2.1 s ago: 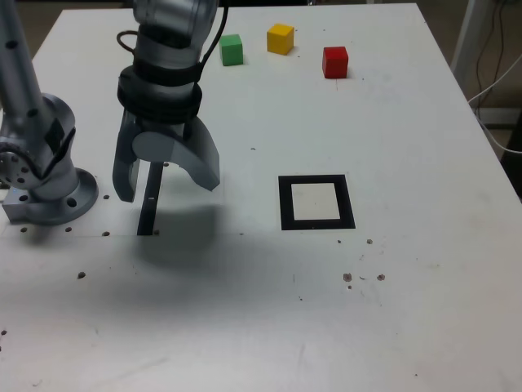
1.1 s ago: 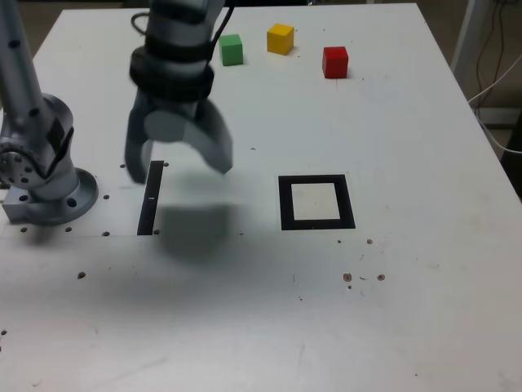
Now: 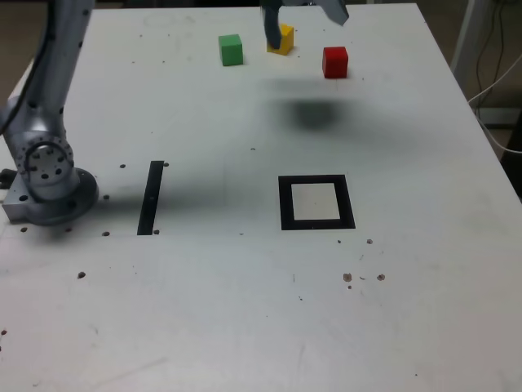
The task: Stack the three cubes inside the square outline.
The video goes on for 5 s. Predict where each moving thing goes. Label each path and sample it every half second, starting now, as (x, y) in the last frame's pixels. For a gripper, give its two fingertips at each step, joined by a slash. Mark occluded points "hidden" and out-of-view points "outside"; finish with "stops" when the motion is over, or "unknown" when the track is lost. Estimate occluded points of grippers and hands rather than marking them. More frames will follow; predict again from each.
red cube: (335, 62) (335, 62) (335, 62) (335, 62) (332, 62) (329, 61) (328, 74) (322, 103) (318, 143) (314, 162) (314, 174)
gripper: (343, 42)/(281, 39) (368, 50)/(315, 49) (365, 64)/(318, 59) (346, 65)/(317, 62) (347, 71)/(325, 69) (345, 67)/(329, 66) (340, 83)/(323, 77) (338, 109)/(318, 104) (327, 153)/(306, 149) (327, 178)/(306, 176) (326, 189)/(305, 187)

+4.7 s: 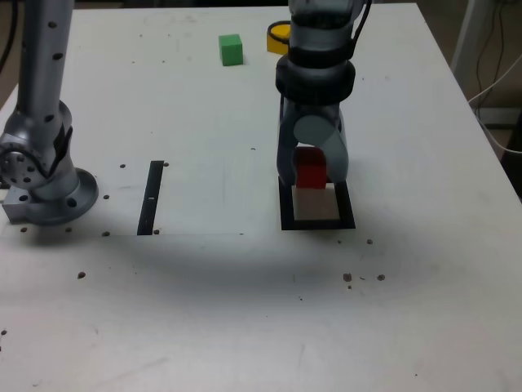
red cube: (311, 167) (315, 179) (319, 187) stops
gripper: (323, 180)/(302, 178) (330, 192)/(306, 191) (353, 200)/(306, 196) (367, 190)/(295, 184) (375, 95)/(301, 87) (347, 15)/(281, 9) outside outside (309, 23)/(264, 10) (309, 43)/(270, 29) (296, 53)/(271, 44)

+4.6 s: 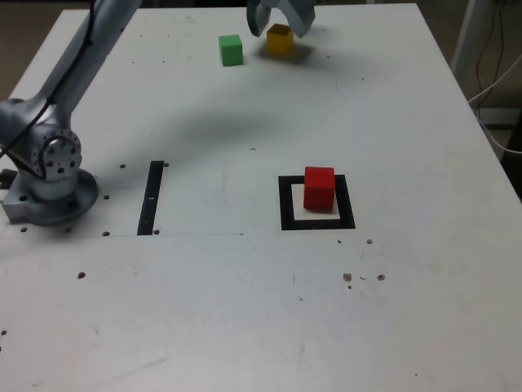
yellow cube: (281, 39) (282, 39) (283, 40) (284, 37) (282, 29) (284, 56) (294, 88) (301, 115) (309, 142) (313, 160) (318, 162)
gripper: (308, 44)/(270, 31) (298, 53)/(274, 45) (292, 49)/(278, 44) (293, 38)/(288, 36) (281, 34)/(275, 34) (284, 68)/(276, 67) (291, 104)/(283, 104) (301, 156)/(293, 155) (306, 169)/(297, 168) (315, 175)/(298, 172) (335, 180)/(300, 174)

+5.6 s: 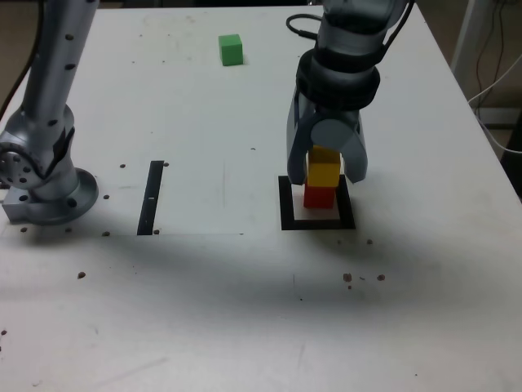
green cube: (231, 50) (231, 50) (231, 50) (231, 50) (231, 50) (231, 50) (231, 50) (231, 50) (231, 51) (236, 47) (263, 29)
gripper: (367, 184)/(304, 174) (364, 175)/(292, 164) (341, 101)/(270, 94) (305, 52)/(241, 51) (279, 29)/(222, 28) (252, 35)/(201, 32) (258, 51)/(213, 48) (240, 58)/(219, 55) (232, 57)/(221, 56) (239, 55)/(227, 54) (268, 38)/(255, 36)

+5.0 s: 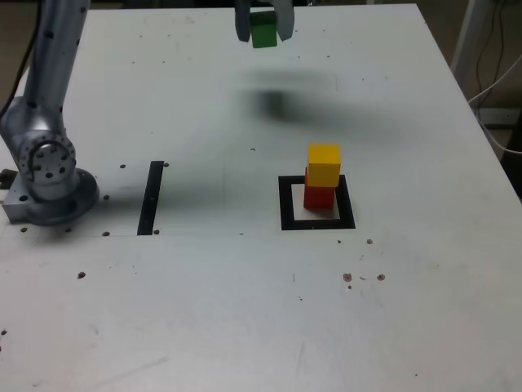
green cube: (263, 29) (298, 44) (320, 73) (325, 102) (324, 120) (323, 138) (324, 140) (329, 145) stops
gripper: (268, 38)/(255, 36) (304, 54)/(288, 52) (323, 84)/(310, 82) (323, 112)/(310, 110) (317, 137)/(305, 134) (321, 149)/(307, 146) (352, 160)/(304, 148) (375, 163)/(303, 145) (378, 141)/(300, 125) (315, 91)/(230, 80) (227, 133)/(147, 122)

